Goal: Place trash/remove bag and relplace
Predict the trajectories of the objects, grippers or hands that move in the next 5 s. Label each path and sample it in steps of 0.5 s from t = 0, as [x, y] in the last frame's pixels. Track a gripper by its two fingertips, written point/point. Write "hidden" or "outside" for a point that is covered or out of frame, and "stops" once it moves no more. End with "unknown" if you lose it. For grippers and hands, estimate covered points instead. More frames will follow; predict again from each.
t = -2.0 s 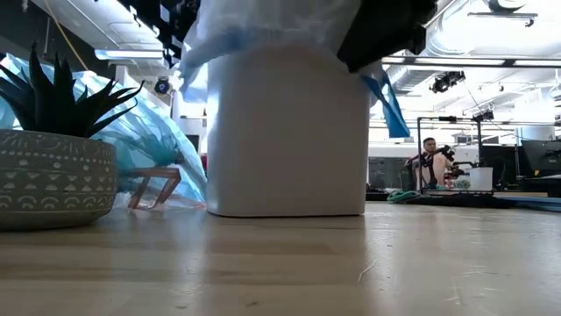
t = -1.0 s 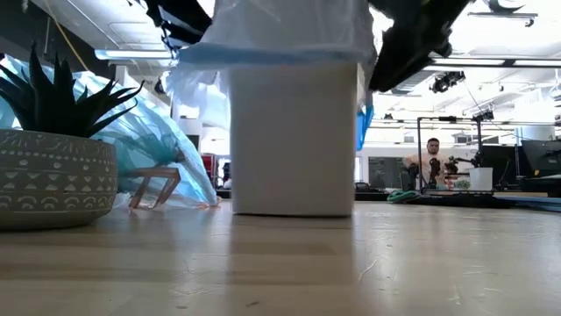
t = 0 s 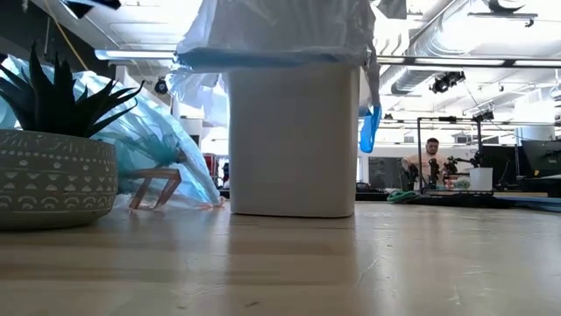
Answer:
robot's left gripper: [120, 6]/outside [114, 42]/[112, 37] [125, 66]/[125, 62] [156, 15]/[155, 10] [203, 10]/[202, 4] [200, 8]/[199, 3] [183, 4]/outside [172, 27]/[170, 23] [169, 62]/[168, 58] [169, 62]/[168, 58] [169, 70]/[168, 67]
robot's right gripper: outside outside [491, 32]/[485, 48] outside outside outside outside [440, 4]/[430, 19] [433, 22]/[425, 34] [421, 46]/[416, 56] [412, 91]/[411, 99]

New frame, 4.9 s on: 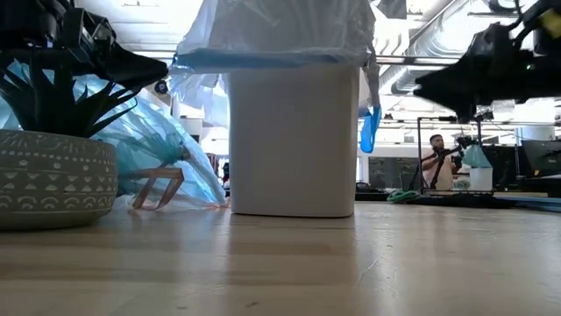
robot's left gripper: [169, 70]/[168, 66] [169, 77]/[168, 74] [169, 83]/[167, 79] stops
robot's right gripper: [414, 79]/[412, 88] [414, 117]/[418, 126] stops

